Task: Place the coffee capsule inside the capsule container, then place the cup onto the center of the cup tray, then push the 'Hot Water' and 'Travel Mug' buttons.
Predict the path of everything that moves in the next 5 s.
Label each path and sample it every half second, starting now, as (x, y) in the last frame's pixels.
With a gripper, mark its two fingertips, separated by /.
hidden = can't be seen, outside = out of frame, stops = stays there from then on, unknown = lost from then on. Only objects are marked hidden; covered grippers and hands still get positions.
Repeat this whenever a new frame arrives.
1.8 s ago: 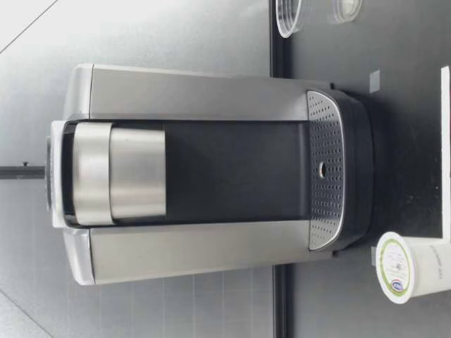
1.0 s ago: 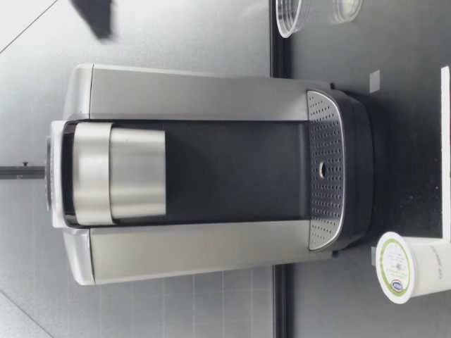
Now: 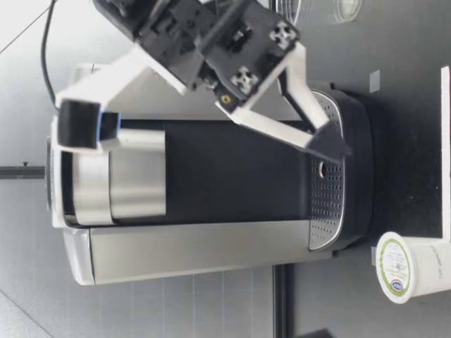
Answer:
white coffee capsule: (416, 268) (416, 268) (416, 266) (416, 265) (416, 265) (416, 266) (413, 266) (343, 265) (276, 262) (263, 261) (262, 260)
silver coffee machine lid: (80, 174) (80, 174) (80, 174) (80, 174) (80, 174) (80, 174) (80, 174) (80, 174) (80, 174) (70, 174) (58, 173)
left gripper: (329, 331)/(370, 337) (360, 294)/(405, 321) (375, 283)/(422, 312) (386, 271)/(435, 301) (385, 254)/(434, 280) (385, 245)/(432, 267) (381, 247)/(425, 267) (314, 251)/(345, 269) (249, 250)/(272, 266) (236, 250)/(259, 265) (235, 250)/(258, 264)
right gripper: (346, 157)/(348, 151) (373, 183)/(375, 177) (386, 198)/(388, 192) (398, 212)/(400, 206) (404, 220)/(405, 214) (407, 227)/(409, 221) (396, 221)/(398, 215) (270, 181)/(275, 177) (129, 164)/(135, 162) (72, 158)/(77, 158) (36, 154)/(39, 154)

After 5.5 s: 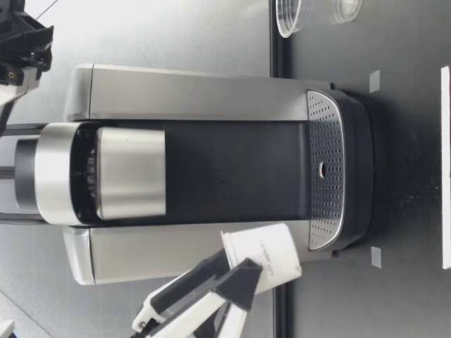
white coffee capsule: (261, 260) (228, 243) (105, 231) (16, 211) (22, 190) (38, 183) (49, 178) (50, 179) (39, 177) (45, 177) (59, 176)
silver coffee machine lid: (45, 173) (31, 174) (25, 174) stops
left gripper: (233, 249)/(257, 263) (199, 239)/(223, 247) (75, 230)/(99, 240) (1, 207)/(16, 221) (3, 184)/(36, 196) (11, 176)/(60, 187) (23, 167)/(73, 180) (23, 168)/(73, 180) (13, 168)/(62, 179) (20, 166)/(69, 177) (21, 175)/(66, 188)
right gripper: (0, 149)/(0, 150) (0, 161)/(0, 162) outside outside outside outside outside outside outside outside outside

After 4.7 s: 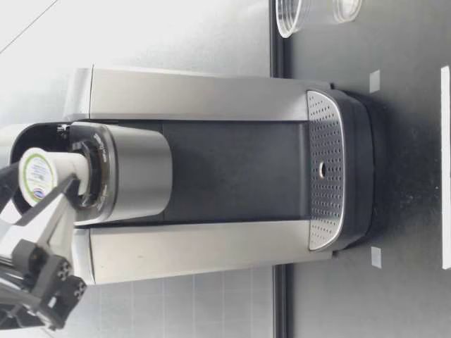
white coffee capsule: (52, 177) (64, 175) (75, 173) (82, 173) (82, 173) (82, 173) hidden hidden hidden hidden hidden
silver coffee machine lid: (25, 174) (25, 174) (25, 174) (25, 174) (25, 174) (31, 174) (56, 174) (65, 174) (79, 174) stops
left gripper: (27, 165)/(77, 177) (17, 183)/(59, 196) (6, 201)/(40, 215) (0, 211)/(30, 227) outside outside outside outside outside outside outside
right gripper: outside outside outside outside (0, 150)/(0, 152) (0, 167)/(0, 169) (0, 165)/(0, 167) (2, 151)/(3, 152) (34, 127)/(41, 126) (131, 32)/(137, 30) outside

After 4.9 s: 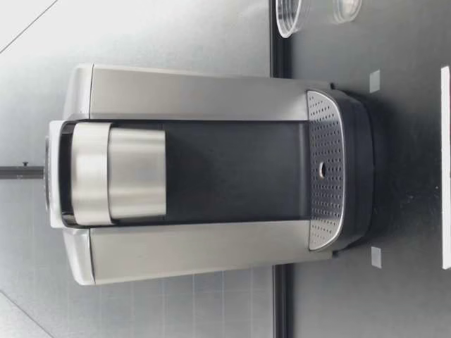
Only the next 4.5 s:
clear plastic cup: (317, 1) (317, 1) (317, 2) (317, 4) (287, 49) (269, 117) (277, 155) (285, 161) stops
right gripper: outside outside outside outside (243, 33)/(248, 29) (247, 75)/(252, 69) (254, 116)/(259, 110) (257, 127)/(267, 116) (251, 120)/(266, 104) (208, 88)/(225, 75)

